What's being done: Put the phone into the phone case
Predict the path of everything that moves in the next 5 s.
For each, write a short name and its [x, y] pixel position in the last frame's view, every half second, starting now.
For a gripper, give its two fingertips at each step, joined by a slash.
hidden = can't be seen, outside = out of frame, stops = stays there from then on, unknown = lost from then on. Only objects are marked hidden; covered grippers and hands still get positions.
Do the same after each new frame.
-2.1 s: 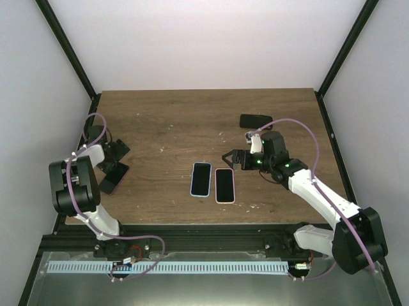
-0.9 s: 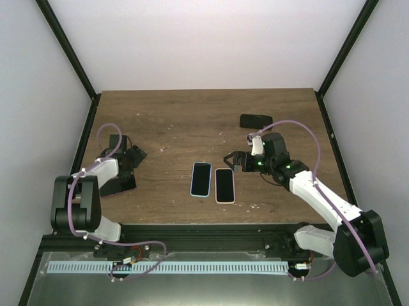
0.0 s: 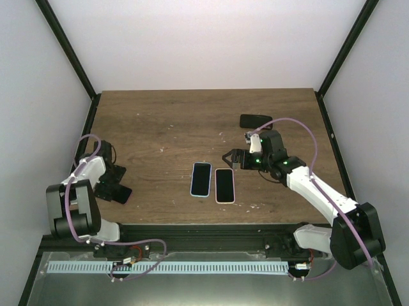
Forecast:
pink-edged phone: [115, 192] [115, 192] [118, 190] [132, 185] [145, 182] [146, 182] [145, 181] [143, 180] stops
black phone case: [256, 122] [256, 122] [256, 122] [256, 122] [256, 122] [256, 122] [256, 122] [251, 125] [222, 143] [184, 171] [174, 177]
robot's left gripper: [108, 198]/[119, 178] [111, 200]/[121, 182] [115, 197]/[123, 182] [133, 190]/[146, 177] [140, 187]/[154, 177] [141, 187]/[155, 176] [139, 186]/[153, 175] [137, 184]/[152, 174] [134, 184]/[150, 175] stops
robot's right gripper: [223, 157]/[240, 159] [223, 157]/[240, 159] [223, 157]/[241, 159] [237, 136]/[253, 144] [256, 122]/[263, 131] [259, 128]/[263, 137] [258, 122]/[261, 129] [262, 127]/[262, 127] [226, 143]/[226, 143] [187, 171]/[187, 171] [183, 172]/[187, 173]

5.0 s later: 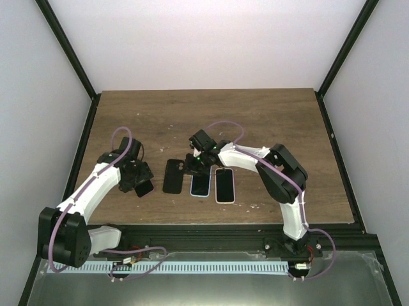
pink-edged phone: [141, 181] [148, 176] [168, 173] [173, 175] [173, 177] stops
robot's left gripper: [133, 185]/[149, 176] [139, 179]/[156, 172] [160, 175]/[177, 175] [165, 176]/[181, 178] [165, 178]/[181, 180] [165, 176]/[181, 178] [163, 175]/[183, 177] [161, 168]/[177, 166] [157, 178]/[169, 174] [165, 180]/[171, 177] [164, 181]/[172, 177]
robot's right gripper: [183, 172]/[187, 173] [186, 161]/[201, 164] [210, 143]/[229, 150] [212, 142]/[230, 149] [212, 141]/[231, 148] [214, 140]/[232, 147] [214, 140]/[233, 147] [213, 148]/[229, 154] [195, 169]/[203, 171] [181, 179]/[188, 180] [185, 178]/[192, 179]

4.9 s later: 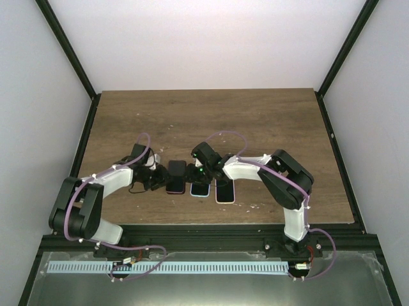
pink-edged phone: [176, 177] [176, 177] [177, 177] [178, 176] [175, 174] [174, 174] [174, 174] [181, 167] [181, 161] stops
black phone case: [176, 177] [176, 177] [177, 177] [178, 177] [175, 175] [174, 175] [174, 175] [181, 168] [181, 161] stops
robot's left gripper: [167, 183]/[173, 179] [166, 183]/[170, 181] [169, 182]/[171, 181] [170, 182]/[171, 181] [166, 181]/[169, 180] [166, 180]/[167, 179] [166, 180]/[169, 178] [164, 163]/[174, 157] [169, 152]/[174, 148] [172, 151]/[174, 148] [173, 149]/[173, 148]
robot's right gripper: [183, 179]/[190, 180] [188, 177]/[195, 179] [182, 174]/[190, 176] [181, 174]/[187, 176] [177, 170]/[182, 173] [176, 173]/[180, 176] [177, 175]/[179, 176] [184, 172]/[186, 173] [188, 161]/[188, 162] [190, 163]/[190, 163] [191, 163]/[191, 163]

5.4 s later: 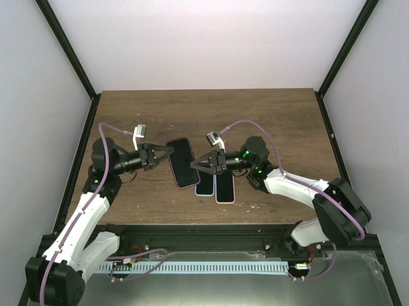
pink-edged phone: [183, 163] [183, 160] [183, 157] [183, 145] [184, 142] [184, 148] [184, 154] [184, 156] [184, 152] [185, 152] [185, 156]
black phone case: [183, 163] [183, 160] [183, 157] [183, 145] [184, 142] [184, 148] [184, 154] [184, 156] [184, 152] [185, 152] [185, 156]
robot's left gripper: [173, 150]/[173, 149] [172, 148]/[172, 148] [172, 149]/[175, 145] [174, 158]/[176, 154] [176, 158]/[176, 158] [175, 161]/[177, 157] [176, 155]/[178, 152] [178, 154]/[178, 153] [179, 149]/[179, 148] [179, 150]/[179, 149] [179, 152]/[179, 152]
robot's right gripper: [191, 164]/[191, 164] [191, 164]/[191, 164] [191, 160]/[191, 160] [190, 146]/[191, 147] [191, 145]/[191, 146] [191, 149]/[191, 150] [192, 156]/[192, 157] [191, 159]/[191, 160] [195, 169]/[196, 171] [196, 171]/[196, 172] [193, 156]/[197, 160]

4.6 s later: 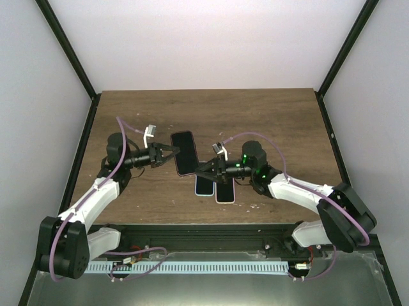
pink-edged phone: [185, 154] [185, 157] [185, 158] [186, 148] [188, 145] [192, 150] [217, 160] [242, 178] [248, 182] stops
black phone case: [185, 154] [185, 157] [185, 158] [186, 148] [188, 145] [192, 150] [217, 160] [242, 178] [248, 182] stops
robot's left gripper: [179, 150]/[179, 150] [179, 152]/[179, 152] [179, 156]/[179, 156] [177, 163]/[179, 158] [178, 163]/[179, 163] [178, 165]/[180, 160] [172, 162]/[180, 155] [169, 163]/[180, 156] [168, 161]/[179, 154] [161, 155]/[175, 149] [146, 137]/[164, 134]
robot's right gripper: [196, 171]/[196, 172] [193, 155]/[197, 160] [191, 154]/[191, 155] [194, 142]/[195, 143] [194, 139]/[195, 140] [196, 142]/[197, 143] [224, 151]/[225, 152] [244, 171]/[246, 172] [248, 175]/[254, 177] [246, 161]/[266, 168] [254, 133]/[275, 139]

